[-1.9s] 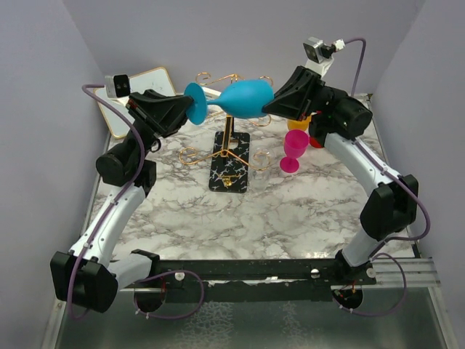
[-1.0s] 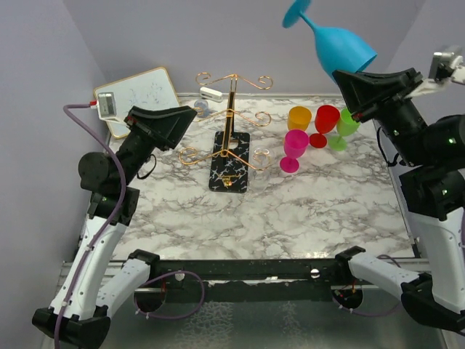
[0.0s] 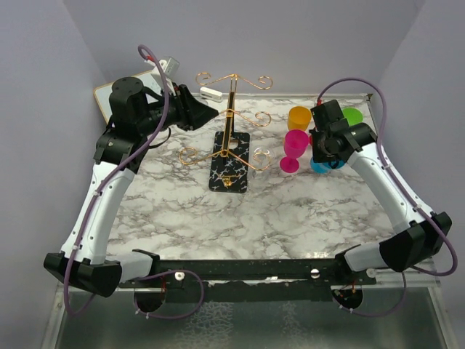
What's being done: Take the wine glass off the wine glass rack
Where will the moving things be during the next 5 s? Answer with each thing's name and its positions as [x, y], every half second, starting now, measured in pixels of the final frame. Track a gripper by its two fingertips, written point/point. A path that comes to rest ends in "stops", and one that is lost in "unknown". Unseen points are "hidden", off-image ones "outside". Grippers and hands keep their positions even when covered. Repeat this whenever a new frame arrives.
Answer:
blue plastic wine glass: [329, 156] [324, 159] [317, 155] stops
robot's left gripper: [213, 110]/[218, 111] [219, 115]/[224, 117] [225, 117]/[229, 119] [231, 123]/[235, 125] [249, 145]/[252, 147] [246, 145]/[252, 146] [252, 149]/[257, 149] [256, 151]/[260, 151] [261, 152]/[261, 152] [265, 152]/[266, 152] [264, 155]/[264, 155]
robot's right gripper: [320, 158]/[322, 158] [315, 158]/[316, 158] [308, 150]/[317, 149] [315, 134]/[325, 134] [315, 139]/[325, 139] [312, 140]/[321, 138] [308, 144]/[317, 142] stops

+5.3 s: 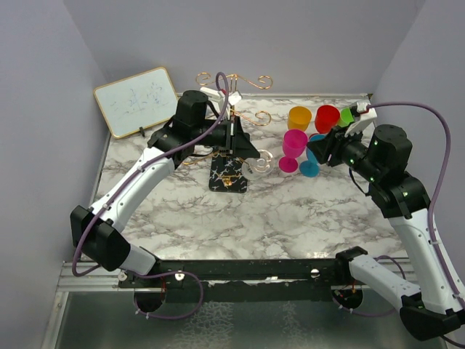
clear wine glass: [256, 166] [251, 151] [247, 132] [247, 119] [243, 115] [239, 118] [237, 123] [237, 125] [237, 125] [236, 124] [236, 121]
robot's left gripper: [259, 154]/[260, 154] [248, 141]/[248, 141] [248, 117]/[248, 117] [242, 104]/[242, 104] [231, 103]/[231, 103] [212, 112]/[212, 112] [214, 117]/[214, 117] stops
robot's right gripper: [309, 142]/[318, 140] [308, 143]/[317, 140] [306, 142]/[314, 140] [298, 136]/[306, 135] [274, 135]/[280, 123] [269, 137]/[264, 121] [265, 114]/[257, 105] [273, 117]/[264, 106] [275, 120]/[264, 108] [271, 116]/[261, 104] [277, 110]/[276, 91]

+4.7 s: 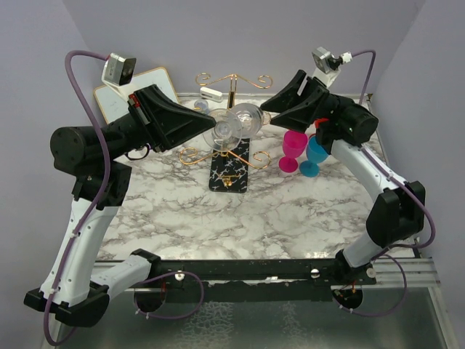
clear wine glass: [236, 124] [235, 119] [243, 118] [251, 118] [256, 116] [255, 104] [263, 96] [274, 90] [265, 93] [256, 96] [249, 97]
robot's left gripper: [214, 118]/[214, 119] [221, 111]/[221, 112] [238, 110]/[238, 110] [245, 110]/[246, 110] [252, 108]/[253, 108] [252, 106]/[252, 106] [233, 105]/[243, 110] [231, 124]/[241, 126] [231, 142]/[239, 137] [219, 131]/[224, 125] [227, 134]/[232, 126]
robot's right gripper: [270, 119]/[261, 106] [283, 114]/[284, 94] [278, 127]/[277, 114] [269, 122]/[268, 113] [260, 119]/[260, 112] [259, 116]/[259, 115] [271, 130]/[272, 128] [259, 128]/[261, 126] [254, 122]/[256, 120] [247, 129]/[249, 127] [233, 140]/[234, 139]

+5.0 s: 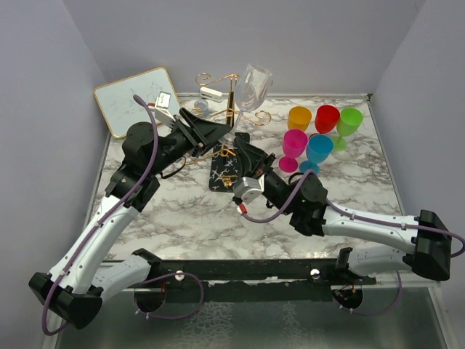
clear wine glass: [249, 97] [248, 104] [254, 136] [230, 126] [219, 127] [223, 128] [228, 130] [239, 129] [244, 126] [250, 121] [256, 121]
robot's left gripper: [227, 133]/[231, 128] [228, 132]/[228, 131] [218, 133]/[218, 132] [186, 123]/[187, 123] [167, 128]/[167, 127] [173, 131]/[173, 131] [185, 126]/[186, 126] [197, 122]/[198, 122] [206, 119]/[206, 119] [208, 115]/[209, 115] [202, 114]/[211, 112]
robot's right gripper: [232, 140]/[233, 138] [232, 140]/[234, 138] [259, 143]/[273, 132] [271, 140]/[285, 132] [276, 93]/[288, 89] [282, 99]/[286, 96] [273, 130]/[273, 120] [272, 128]/[272, 118] [270, 122]/[271, 113] [267, 113]/[268, 112] [275, 114]/[276, 113]

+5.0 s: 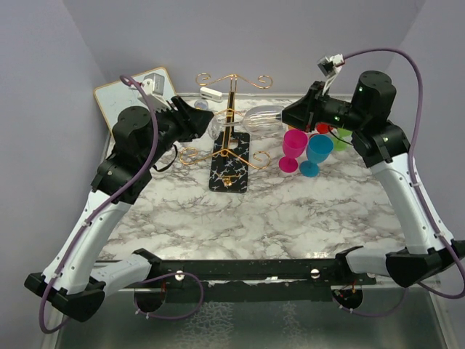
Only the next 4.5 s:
clear wine glass: [256, 121] [294, 99] [331, 96] [365, 112] [354, 145] [349, 152] stops
robot's left gripper: [202, 114]/[211, 112] [193, 109]/[204, 108] [194, 109]/[206, 108] [192, 114]/[206, 114] [201, 120]/[214, 122] [198, 122]/[211, 124] [201, 123]/[214, 125] [204, 127]/[218, 129] [194, 132]/[213, 134] [188, 132]/[219, 133]
robot's right gripper: [275, 114]/[276, 113] [319, 95]/[321, 94] [350, 93]/[353, 94] [385, 114]/[387, 115] [367, 157]/[370, 158] [365, 149]/[367, 149] [361, 153]/[363, 154] [355, 145]/[364, 147] [350, 123]/[375, 130] [326, 126]/[349, 128]

